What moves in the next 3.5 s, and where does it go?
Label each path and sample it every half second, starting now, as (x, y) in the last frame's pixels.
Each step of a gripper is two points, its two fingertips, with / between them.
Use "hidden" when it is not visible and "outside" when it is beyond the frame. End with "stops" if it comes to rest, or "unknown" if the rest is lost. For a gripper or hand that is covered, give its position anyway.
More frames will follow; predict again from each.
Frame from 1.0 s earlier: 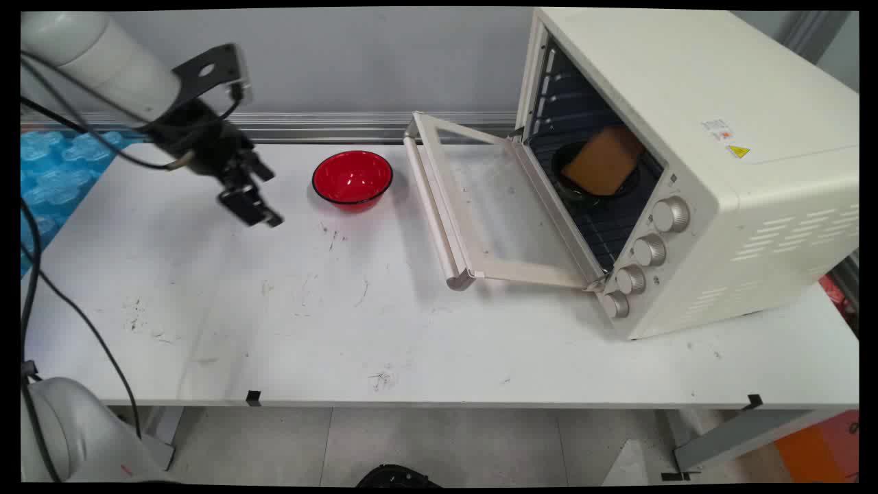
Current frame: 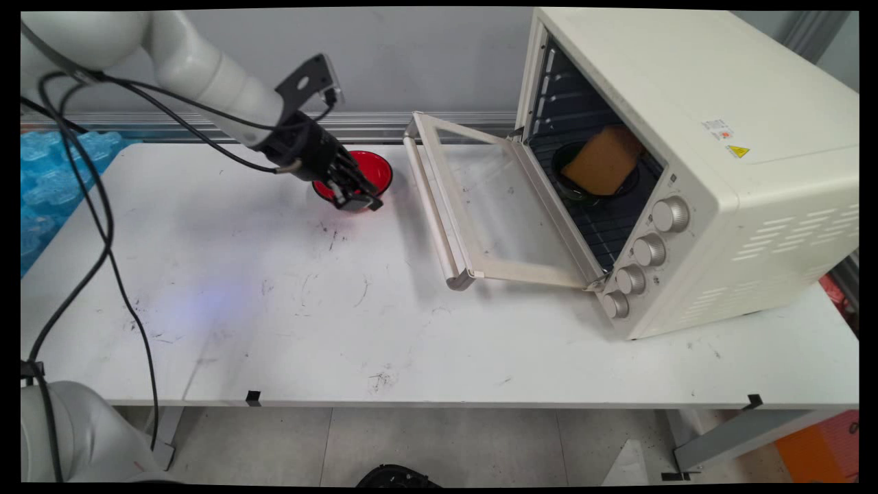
oven door with glass window: (494, 203) (494, 203) (494, 202) (495, 201) (499, 195) (508, 186) (518, 177) (529, 168)
black robot gripper: (379, 207)/(377, 195) (404, 211)/(402, 202) (421, 214)/(419, 207) (426, 216)/(425, 209) (434, 210)/(433, 204) (446, 197)/(445, 190) (461, 179)/(460, 172) (479, 159)/(477, 152)

